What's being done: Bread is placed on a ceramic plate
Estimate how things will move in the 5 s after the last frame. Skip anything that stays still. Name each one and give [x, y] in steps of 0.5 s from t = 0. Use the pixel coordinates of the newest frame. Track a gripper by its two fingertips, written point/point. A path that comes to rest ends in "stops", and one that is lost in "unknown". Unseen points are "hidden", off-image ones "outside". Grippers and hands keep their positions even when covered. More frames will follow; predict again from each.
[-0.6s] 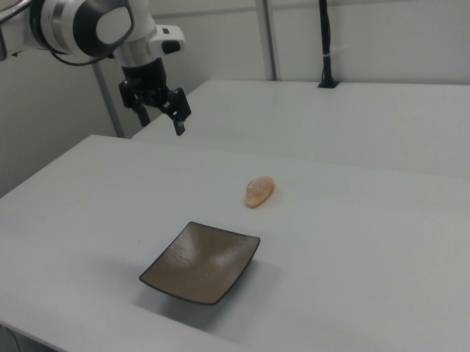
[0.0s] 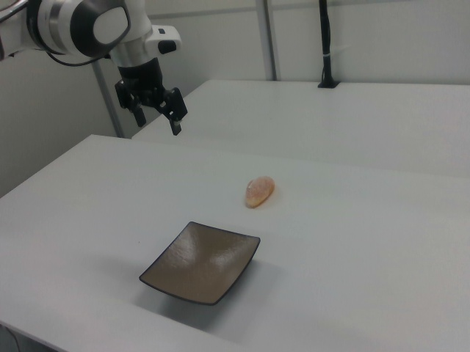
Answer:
oval bread roll: [260, 191] [260, 191] [260, 191] [260, 191] [260, 191] [260, 191] [260, 191] [260, 191] [259, 188] [249, 179] [229, 162]
gripper: [177, 133]/[145, 126] [192, 138]/[161, 132] [218, 133]/[190, 126] [239, 139]/[211, 132] [253, 154]/[227, 146] [270, 169]/[245, 162] [276, 186]/[251, 181] [275, 188]/[251, 183] [266, 188]/[254, 186] [264, 164]/[255, 162] [250, 135]/[240, 132]

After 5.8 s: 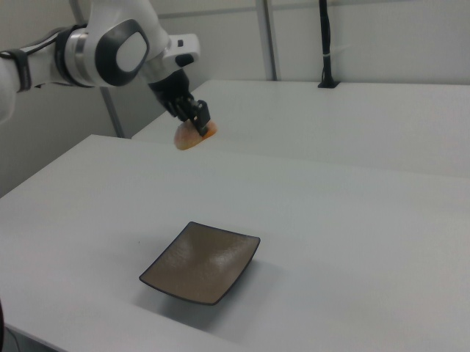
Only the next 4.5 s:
oval bread roll: [195, 134] [191, 171] [187, 207] [184, 239] [189, 247] [194, 254] [198, 260] stops
gripper: [205, 133]/[195, 130] [181, 179]/[174, 177] [184, 221]/[176, 219] [194, 241]/[185, 239] [207, 252]/[196, 250] [216, 246]/[187, 240] [202, 199]/[173, 195] [177, 150]/[147, 142] [169, 139]/[139, 130] [174, 137]/[143, 128]

